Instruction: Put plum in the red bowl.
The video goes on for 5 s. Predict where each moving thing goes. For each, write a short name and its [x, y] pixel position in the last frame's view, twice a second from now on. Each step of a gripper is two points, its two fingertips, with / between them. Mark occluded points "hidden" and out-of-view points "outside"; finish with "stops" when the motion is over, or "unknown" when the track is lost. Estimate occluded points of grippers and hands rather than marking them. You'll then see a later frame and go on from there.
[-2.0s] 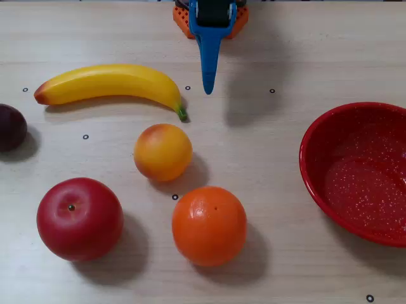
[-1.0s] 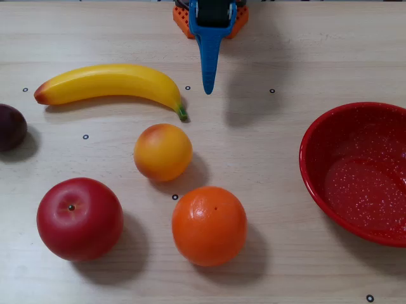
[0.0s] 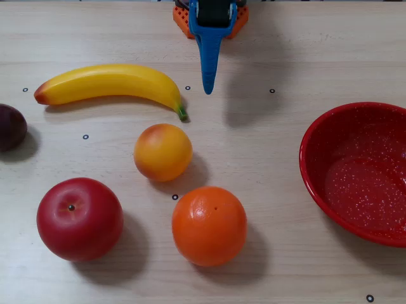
blue gripper: [208, 92]/[208, 94] [207, 92]/[208, 94] [204, 88]/[206, 90] [196, 68]/[198, 70] [168, 55]/[169, 57] [117, 53]/[117, 56] [57, 61]/[55, 63] [19, 67]/[15, 69] [13, 71]/[6, 85] [7, 68]/[0, 104] [4, 72]/[0, 115]

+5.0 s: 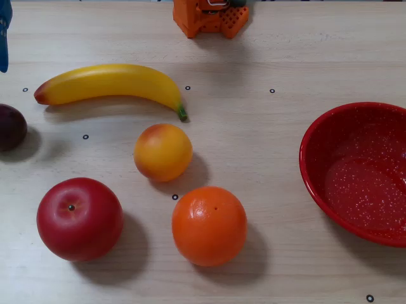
dark purple plum: [4, 128] [4, 128] [4, 128] [4, 128] [4, 128] [4, 128] [4, 128] [5, 126] [7, 122] [11, 118] [8, 108]
blue gripper: [4, 72]/[0, 115] [5, 78]/[0, 124] [10, 91]/[0, 137] [13, 102]/[0, 148] [8, 105]/[0, 150] [11, 106]/[0, 152] [10, 106]/[0, 149] [9, 106]/[0, 145] [10, 105]/[0, 141] [13, 102]/[0, 138] [11, 92]/[0, 127]

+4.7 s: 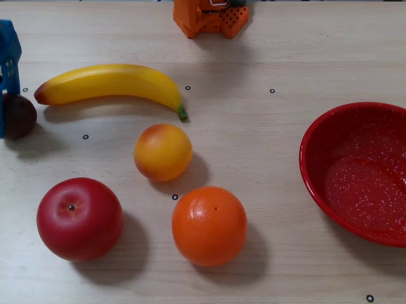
dark purple plum: [13, 117] [6, 103] [7, 89] [46, 73] [105, 62] [166, 91] [282, 86] [358, 104] [367, 128] [375, 152] [384, 175]
blue gripper: [15, 101]/[0, 137] [8, 86]/[0, 121] [10, 71]/[3, 106] [50, 57]/[31, 93] [105, 46]/[98, 81] [166, 74]/[166, 110] [256, 68]/[304, 105] [327, 98]/[392, 122] [326, 110]/[394, 135] [325, 121]/[396, 149] [324, 132]/[393, 159]

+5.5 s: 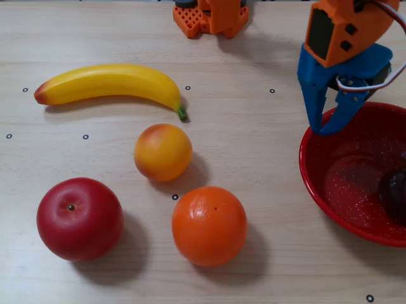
dark purple plum: [404, 194] [405, 191] [404, 180] [402, 178] stops
blue gripper: [315, 132]/[320, 134] [303, 117]/[308, 119] [264, 84]/[269, 86] [246, 81]/[251, 83] [236, 85]/[239, 87] [225, 89]/[228, 91] [216, 92]/[219, 94] [209, 93]/[211, 95] [211, 91]/[212, 93] stops

